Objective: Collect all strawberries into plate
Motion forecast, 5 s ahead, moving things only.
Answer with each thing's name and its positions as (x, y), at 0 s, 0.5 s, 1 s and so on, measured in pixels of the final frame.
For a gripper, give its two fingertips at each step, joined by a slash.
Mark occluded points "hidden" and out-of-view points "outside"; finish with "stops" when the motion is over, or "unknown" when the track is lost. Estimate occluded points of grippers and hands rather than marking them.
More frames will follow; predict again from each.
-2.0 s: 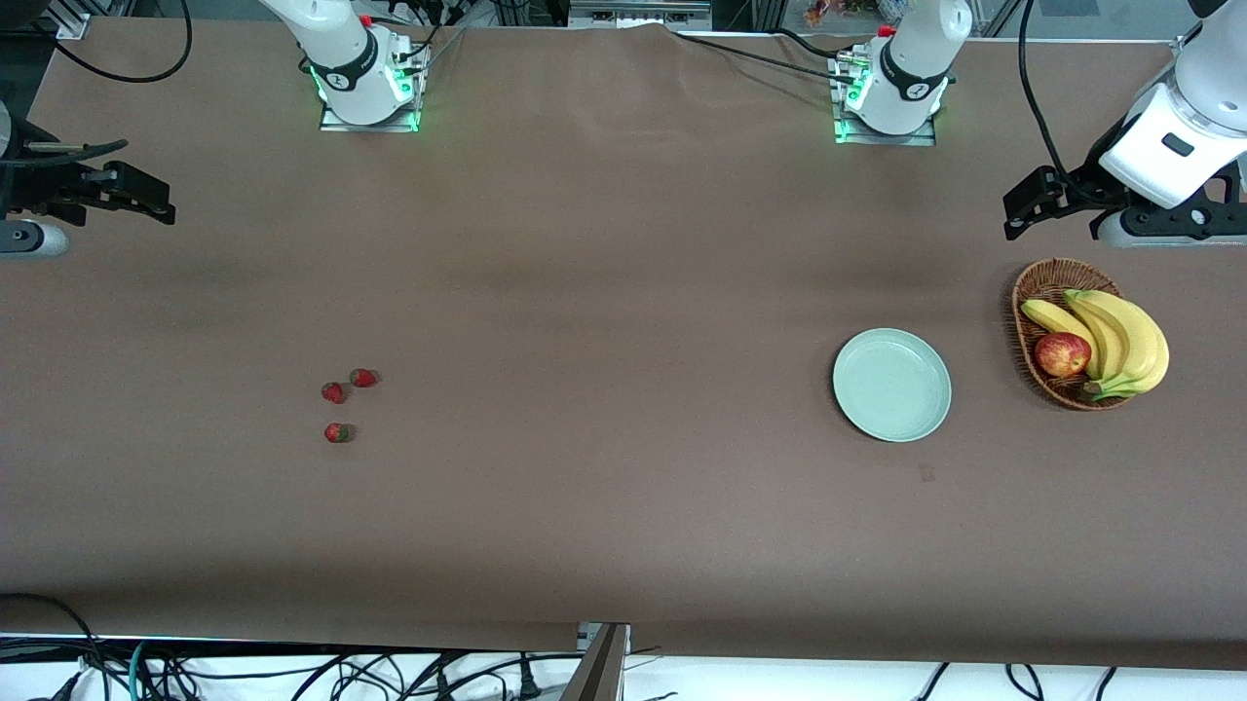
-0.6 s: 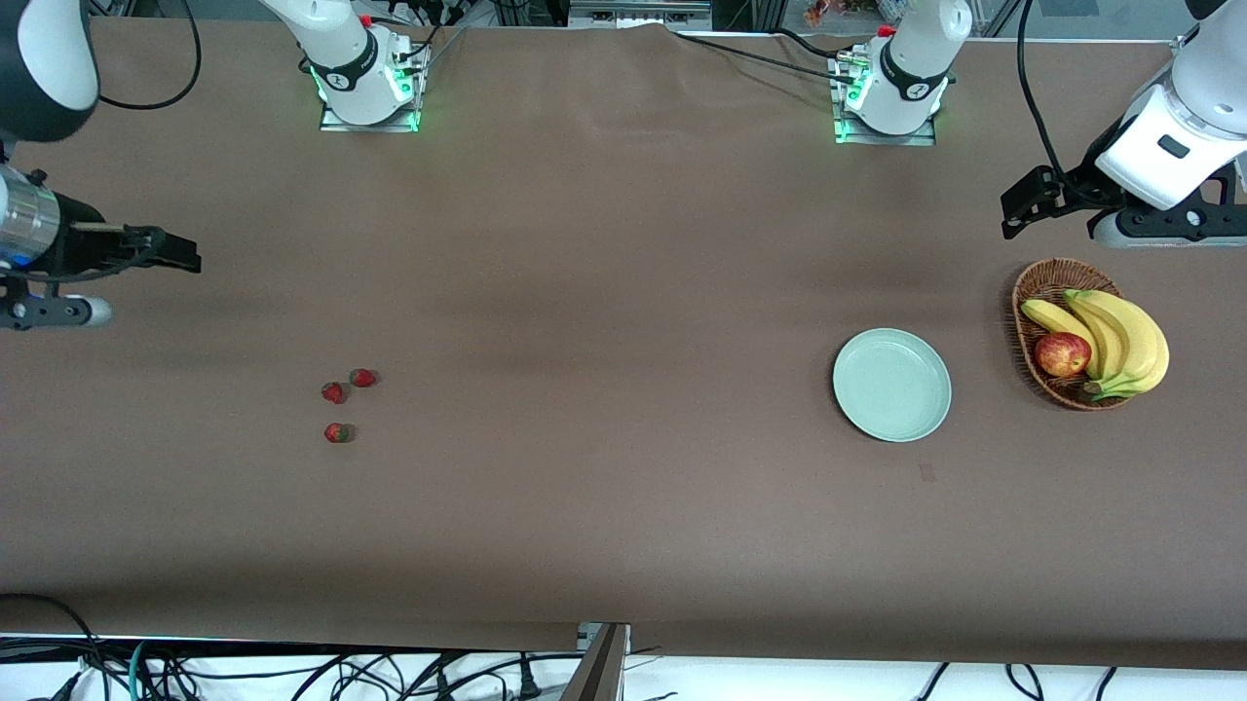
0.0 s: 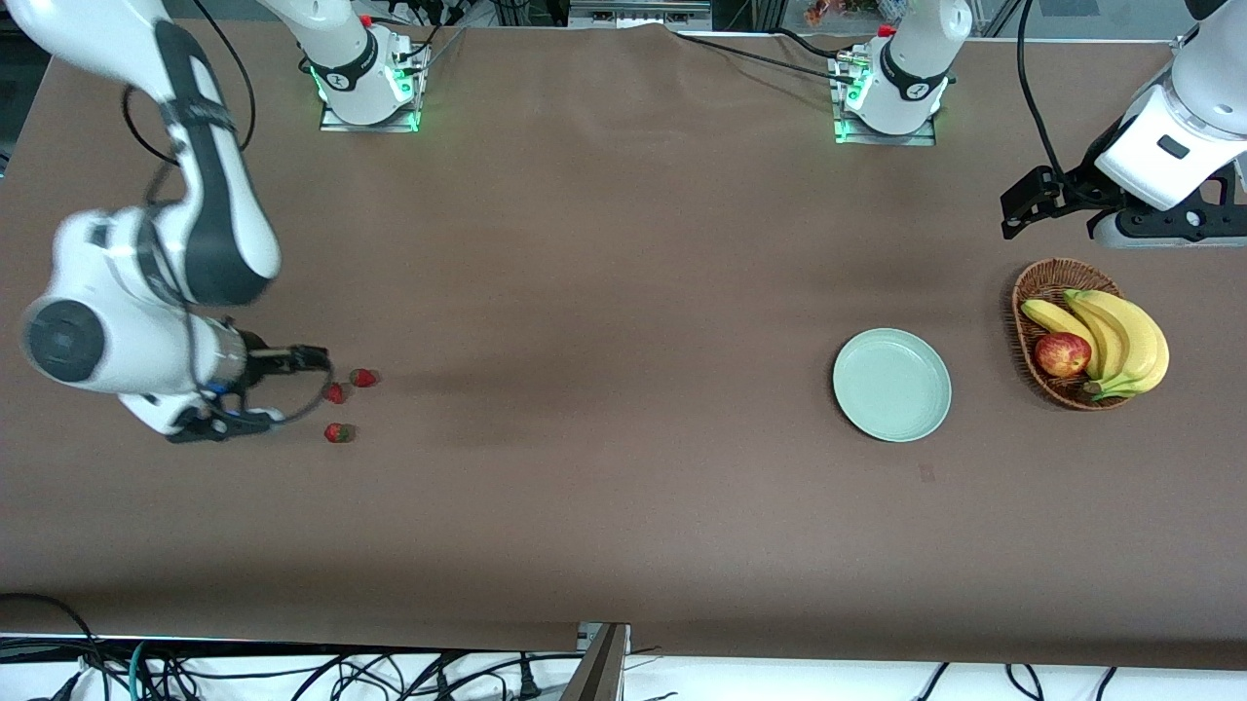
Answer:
red strawberry: (335, 432) (335, 432) (335, 432) hidden hidden hidden hidden hidden hidden hidden (701, 312)
robot's right gripper: (261, 372)/(321, 366) (309, 424)/(363, 417) (293, 434)/(346, 428) (300, 439)/(351, 433) (318, 439)/(339, 436) (342, 445)/(363, 442) (481, 410)/(502, 413) (608, 375)/(628, 378) (681, 331)/(700, 333) (685, 319)/(709, 321) (595, 353)/(649, 356)

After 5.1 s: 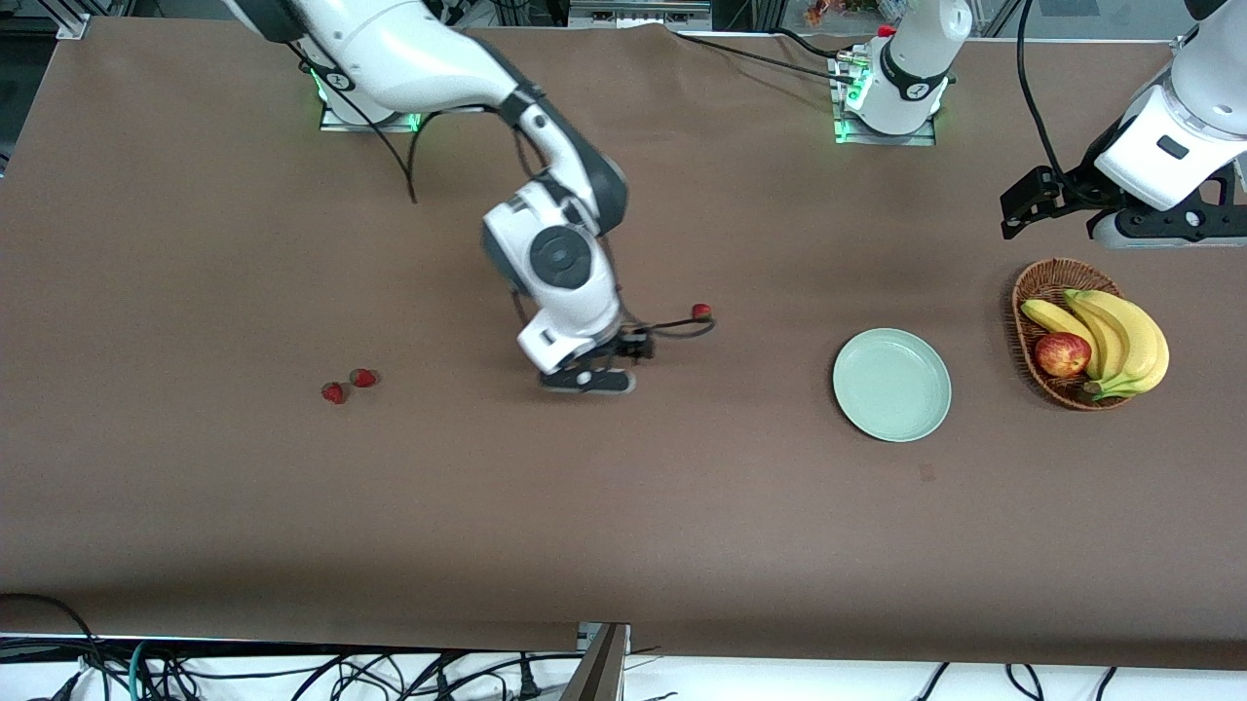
robot's left gripper: (1006, 232)/(1085, 230) (1006, 231)/(1084, 230) (1001, 234)/(1079, 233) (879, 283)/(945, 292) (742, 314)/(799, 317) (671, 306)/(719, 304) (673, 309)/(704, 308) (697, 325)/(714, 324) (820, 354)/(839, 356) (880, 380)/(898, 384) (866, 377)/(903, 385)
robot's right gripper: (577, 358)/(631, 360) (431, 388)/(487, 387) (364, 391)/(419, 390) (336, 391)/(390, 390) (334, 385)/(387, 384) (330, 382)/(379, 381) (331, 381)/(381, 380) (336, 380)/(388, 379) (342, 380)/(393, 377) (347, 379)/(398, 376) (353, 380)/(392, 377)

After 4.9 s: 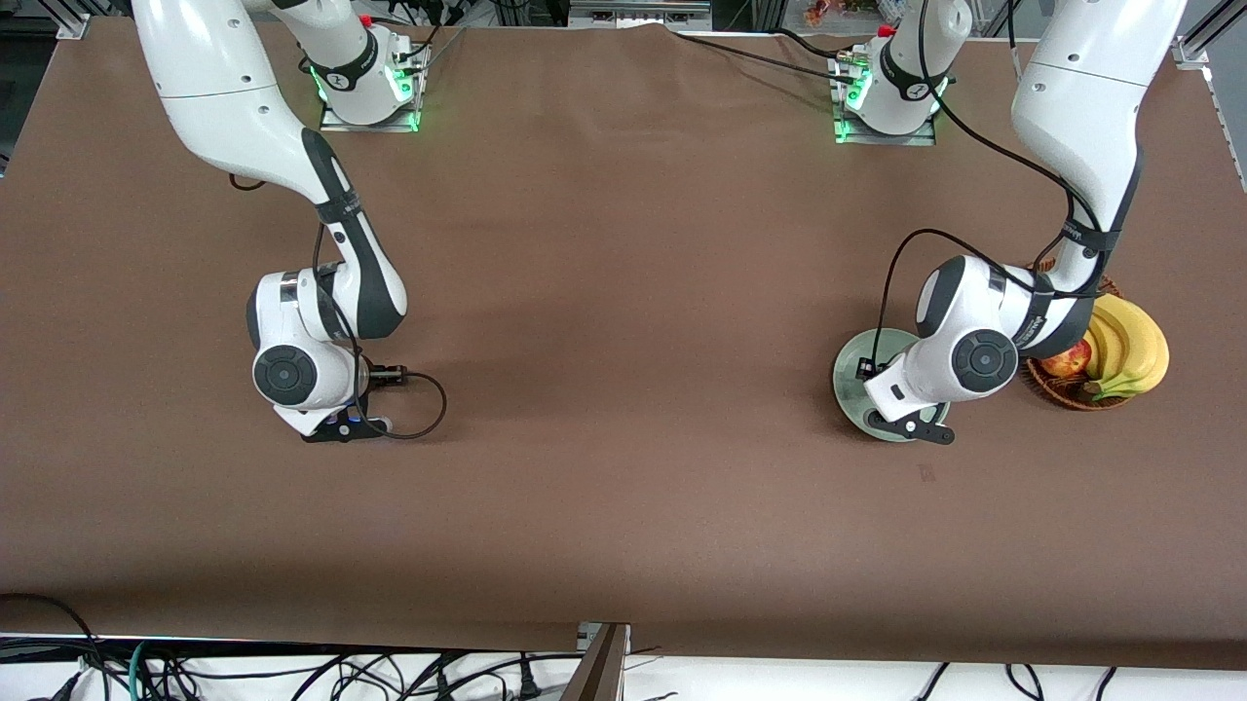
red strawberry: hidden hidden hidden hidden (649, 363) (713, 345) (715, 347) (715, 347) (715, 347) hidden hidden
robot's left gripper: (868, 377)/(900, 384) (872, 381)/(926, 392) (875, 383)/(930, 396) (861, 382)/(917, 395) (860, 381)/(917, 394) (860, 381)/(917, 394) (860, 381)/(916, 394) (829, 374)/(885, 384) (747, 372)/(801, 373) (702, 357)/(751, 351) (703, 345)/(750, 340)
robot's right gripper: (352, 380)/(392, 377) (364, 380)/(387, 378) (388, 390)/(408, 389) (499, 375)/(520, 377) (647, 359)/(665, 364) (695, 346)/(721, 351) (565, 390)/(619, 396) (367, 407)/(422, 399) (310, 401)/(362, 391) (319, 396)/(368, 387) (334, 392)/(354, 389)

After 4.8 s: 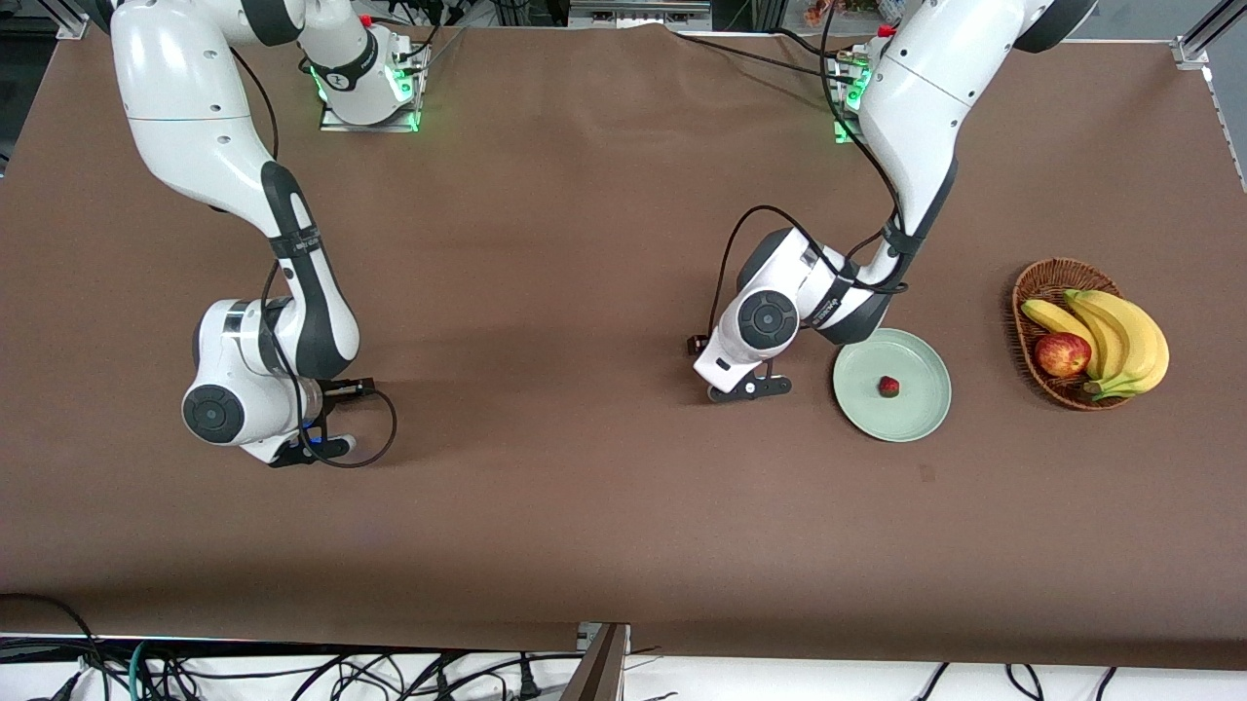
robot's left gripper: (704, 348)/(753, 342) (705, 342)/(733, 338) (715, 350)/(732, 348) (799, 366)/(818, 366) (875, 389)/(895, 392) (859, 388)/(912, 396) (858, 388)/(912, 396) (851, 387)/(905, 396) (818, 379)/(871, 387) (771, 365)/(824, 369) (738, 362)/(790, 363)
robot's right gripper: (325, 394)/(364, 387) (335, 393)/(352, 390) (397, 393)/(414, 393) (512, 375)/(528, 379) (654, 353)/(669, 358) (701, 347)/(719, 352) (614, 376)/(664, 388) (429, 382)/(488, 385) (256, 346)/(325, 345) (118, 261)/(202, 261) (98, 214)/(184, 216)

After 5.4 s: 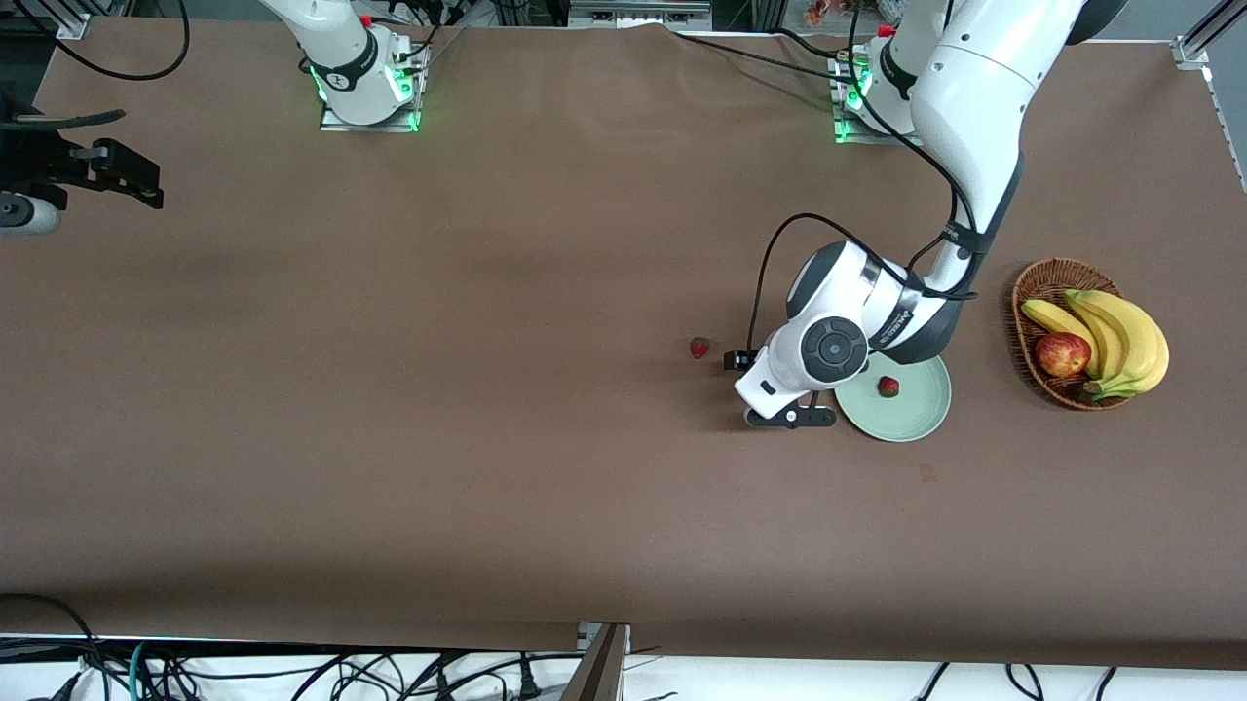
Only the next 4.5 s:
red strawberry: (698, 347) (698, 347) hidden hidden hidden hidden hidden hidden hidden (894, 419)
robot's left gripper: (740, 363)/(792, 363) (714, 363)/(766, 362) (661, 345)/(711, 342) (678, 343)/(707, 341) (700, 350)/(717, 349) (819, 366)/(838, 368) (894, 400)/(912, 406) (887, 402)/(919, 413) (911, 368)/(976, 387) (1019, 271)/(1104, 281)

